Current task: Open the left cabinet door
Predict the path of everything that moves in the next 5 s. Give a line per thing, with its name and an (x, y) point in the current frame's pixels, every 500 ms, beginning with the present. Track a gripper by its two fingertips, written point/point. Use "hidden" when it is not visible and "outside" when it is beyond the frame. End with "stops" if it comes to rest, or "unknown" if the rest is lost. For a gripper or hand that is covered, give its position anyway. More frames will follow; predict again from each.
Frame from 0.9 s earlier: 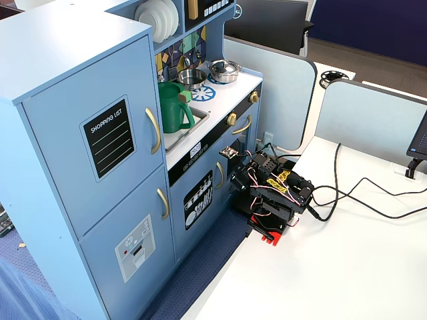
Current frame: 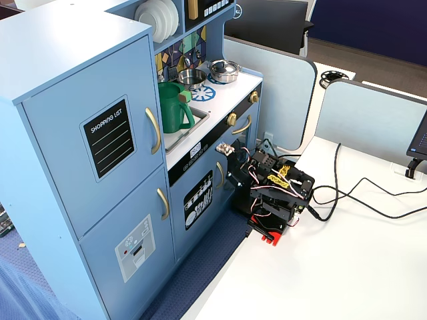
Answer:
blue cabinet door with shopping list: (103, 133) (103, 133) (103, 133) (108, 136) (116, 140) (119, 141) (119, 141) (120, 144) (124, 152) (128, 160) (129, 163)
black robot gripper: (223, 187)/(227, 189) (201, 171)/(203, 167) (179, 154)/(180, 144) (171, 156)/(169, 141) (170, 169)/(165, 153) (177, 165)/(172, 149) (188, 149)/(186, 135) (193, 145)/(193, 131) (190, 157)/(189, 144) (187, 170)/(185, 156) (197, 181)/(195, 171)

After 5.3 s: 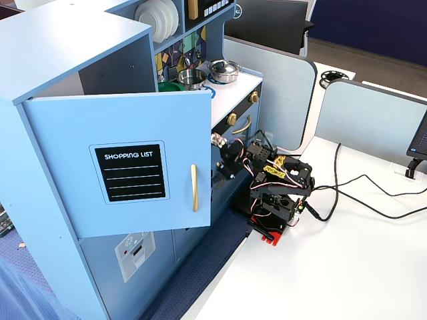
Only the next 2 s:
black robot gripper: (209, 188)/(208, 181) (226, 197)/(229, 196) (227, 195)/(230, 195) (228, 194)/(231, 194) (229, 192)/(232, 193)

